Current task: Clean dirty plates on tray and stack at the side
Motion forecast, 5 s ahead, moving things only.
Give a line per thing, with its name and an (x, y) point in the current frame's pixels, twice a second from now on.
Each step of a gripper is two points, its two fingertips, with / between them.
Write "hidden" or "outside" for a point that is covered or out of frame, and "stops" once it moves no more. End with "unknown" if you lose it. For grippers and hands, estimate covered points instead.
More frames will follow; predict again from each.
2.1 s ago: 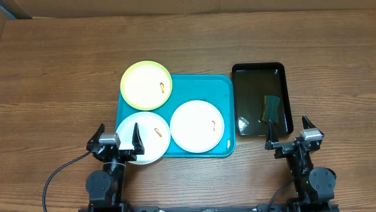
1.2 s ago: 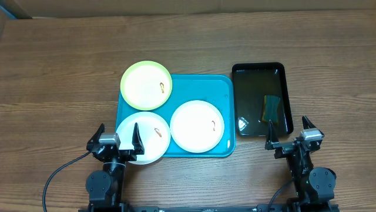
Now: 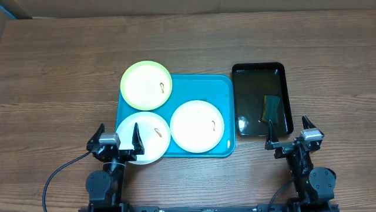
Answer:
pinkish white plate: (197, 127) (197, 127) (197, 127) (197, 127) (197, 127) (197, 127) (197, 127) (197, 127) (197, 127) (199, 120) (201, 111)
robot's left gripper: (104, 125)/(135, 124) (104, 125)/(136, 124) (104, 125)/(135, 124) (107, 124)/(138, 125) (115, 129)/(147, 134) (138, 132)/(158, 126) (162, 117)/(171, 115) (173, 113)/(186, 114) (170, 115)/(181, 116) (178, 113)/(179, 113) (167, 111)/(173, 110)

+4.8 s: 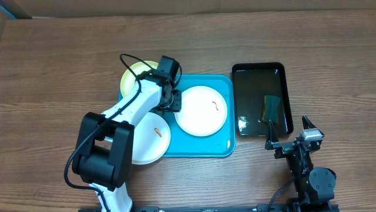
robot's left gripper: (166, 107)/(177, 107) (168, 112)/(175, 112) (169, 114)/(175, 114) (170, 114)/(176, 114) (172, 111)/(173, 111) (173, 108)/(173, 108) (173, 108)/(173, 108) stops
robot's right gripper: (271, 121)/(302, 117) (271, 121)/(302, 117) (269, 122)/(300, 117) (266, 117)/(294, 115) (264, 92)/(295, 97) (262, 105)/(287, 109) (265, 106)/(281, 108) (264, 105)/(278, 107) (263, 112)/(272, 113) (257, 100)/(278, 104) (261, 108)/(275, 110)

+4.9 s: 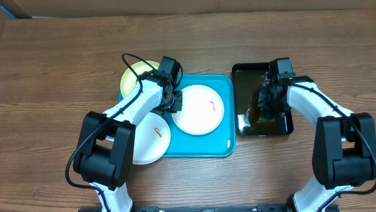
green and yellow sponge: (268, 109) (268, 109) (267, 112) (267, 114) (267, 108) (266, 107) (248, 105) (224, 103) (214, 103) (212, 106) (211, 107)
robot's right gripper: (261, 103)/(273, 106) (260, 112)/(276, 115) (256, 114)/(275, 118) (253, 114)/(279, 118) (266, 107)/(267, 107) (265, 106)/(266, 106) (256, 103)/(256, 103) (223, 101)/(223, 101) (218, 98)/(219, 98) (218, 103)/(218, 103) (214, 106)/(222, 103)

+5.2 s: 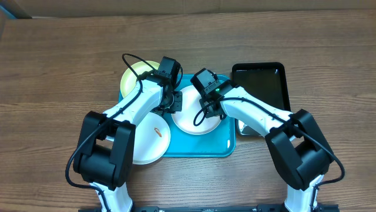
pinkish white plate: (197, 110) (196, 110) (196, 110) (195, 111) (195, 111) (195, 111) (198, 111) (205, 113) (204, 113) (204, 108) (221, 93)
green and yellow sponge: (211, 107) (224, 100) (238, 93) (251, 87) (261, 103) (266, 109) stops
robot's left gripper: (171, 108)/(173, 108) (170, 108)/(172, 108) (169, 108)/(172, 108) (167, 108)/(175, 108) (167, 109)/(177, 109) (167, 109)/(177, 109) (174, 111)/(181, 111) (178, 112)/(180, 112) (177, 113)/(180, 113) (179, 104)/(179, 104) (184, 69)/(184, 69)
robot's right gripper: (216, 106)/(220, 104) (209, 108)/(209, 108) (206, 93)/(206, 93) (254, 89)/(254, 89) (260, 108)/(269, 109) (259, 79)/(287, 85) (304, 66)/(331, 82) stops

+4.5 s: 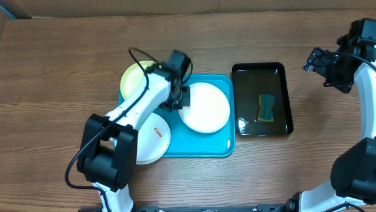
pinkish white plate: (204, 108) (221, 93) (238, 78) (250, 63) (251, 62) (233, 68) (152, 63) (79, 85) (78, 98) stops
robot's left gripper: (179, 104)/(179, 104) (184, 69)/(184, 69) (213, 64)/(213, 64) (235, 60)/(235, 60) (237, 53)/(237, 53) (223, 67)/(223, 67) (126, 70)/(127, 70) (53, 104)/(53, 104) (62, 120)/(79, 99) (94, 122)/(112, 110) (109, 144)/(125, 137)

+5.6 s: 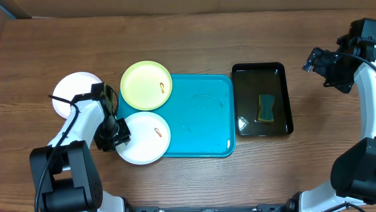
bluish white plate: (143, 138) (166, 129) (189, 120) (199, 117) stops
robot's left gripper: (116, 149)/(126, 144) (136, 145)/(144, 142) (172, 133)/(182, 133) (171, 126)/(179, 126) (169, 118)/(173, 118) stops
robot's right gripper: (305, 67)/(331, 82) (305, 67)/(331, 82) (305, 67)/(331, 82) (305, 67)/(331, 82) (300, 58)/(323, 74) (279, 79)/(302, 93) (251, 107)/(278, 111) (261, 119)/(265, 119) (254, 107)/(274, 110) (263, 98)/(263, 98) (257, 108)/(272, 111)

